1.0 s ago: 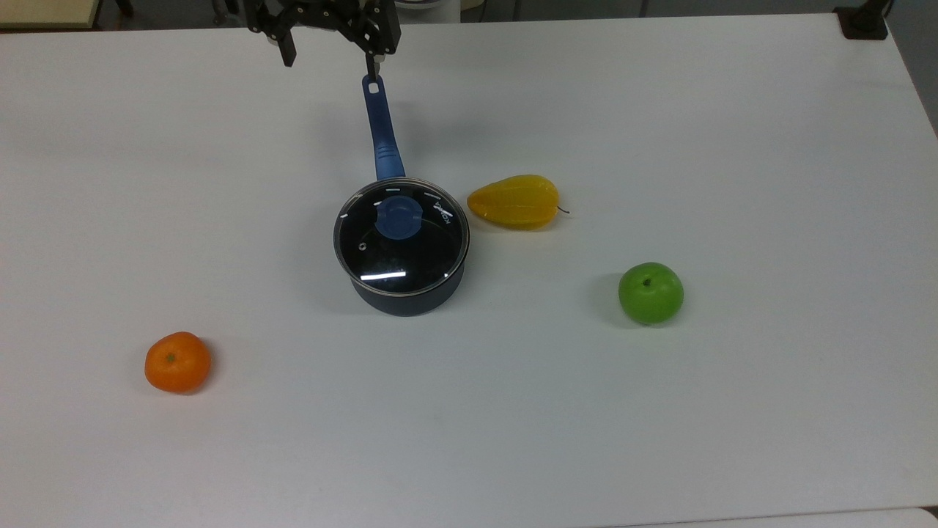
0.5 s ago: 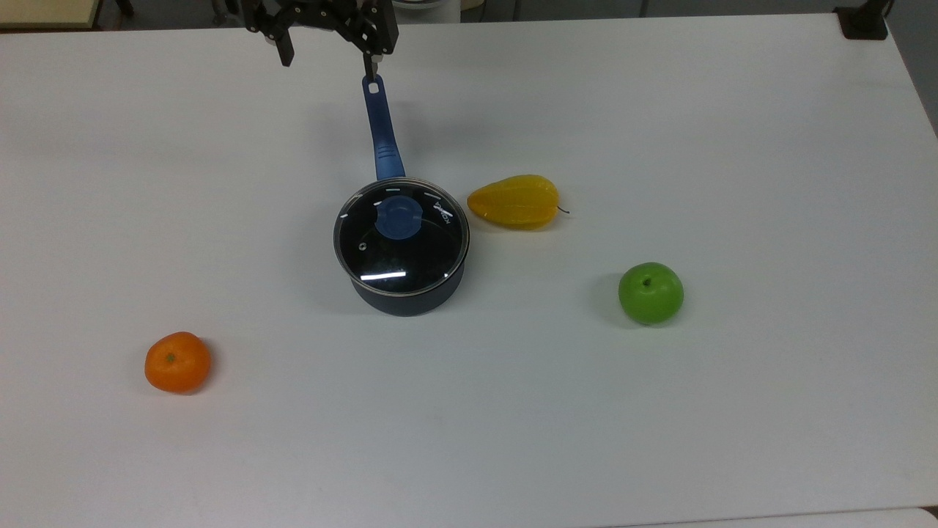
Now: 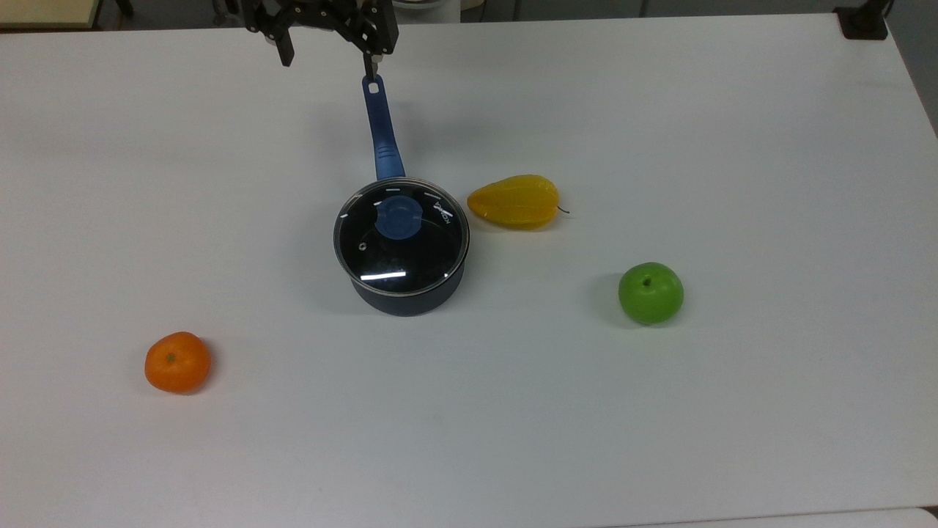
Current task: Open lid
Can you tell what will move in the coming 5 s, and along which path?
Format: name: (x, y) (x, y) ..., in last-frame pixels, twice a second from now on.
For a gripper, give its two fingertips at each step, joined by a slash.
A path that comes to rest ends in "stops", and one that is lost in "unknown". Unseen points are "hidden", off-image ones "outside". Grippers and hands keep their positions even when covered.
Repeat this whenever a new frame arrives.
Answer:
glass lid with blue knob: (402, 236) (402, 236) (402, 236) (402, 236) (402, 236) (402, 236) (402, 236) (401, 237) (394, 237) (338, 215) (202, 172)
gripper: (292, 62)/(369, 74) (292, 63)/(369, 74) (289, 79)/(365, 87) (285, 96)/(362, 105) (308, 160)/(382, 166) (351, 199)/(420, 201) (368, 216)/(431, 216) (374, 222)/(425, 222) (375, 223)/(421, 224) (311, 193)/(360, 197) (159, 143)/(207, 152)

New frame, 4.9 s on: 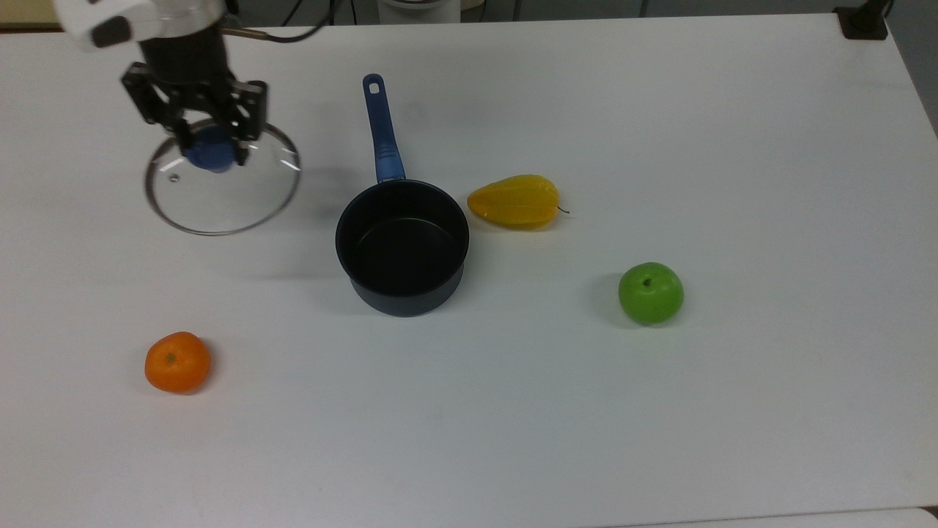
glass lid with blue knob: (223, 177) (143, 155) (157, 181) (180, 205) (185, 215) (189, 220) stops
gripper: (193, 152)/(242, 160) (96, 127)/(140, 135) (125, 163)/(166, 170) (155, 191)/(195, 196) (159, 199)/(199, 204) (163, 205)/(203, 210) (166, 207)/(206, 211) (156, 203)/(211, 209) (134, 184)/(199, 194) (226, 127)/(298, 136) (339, 116)/(413, 118)

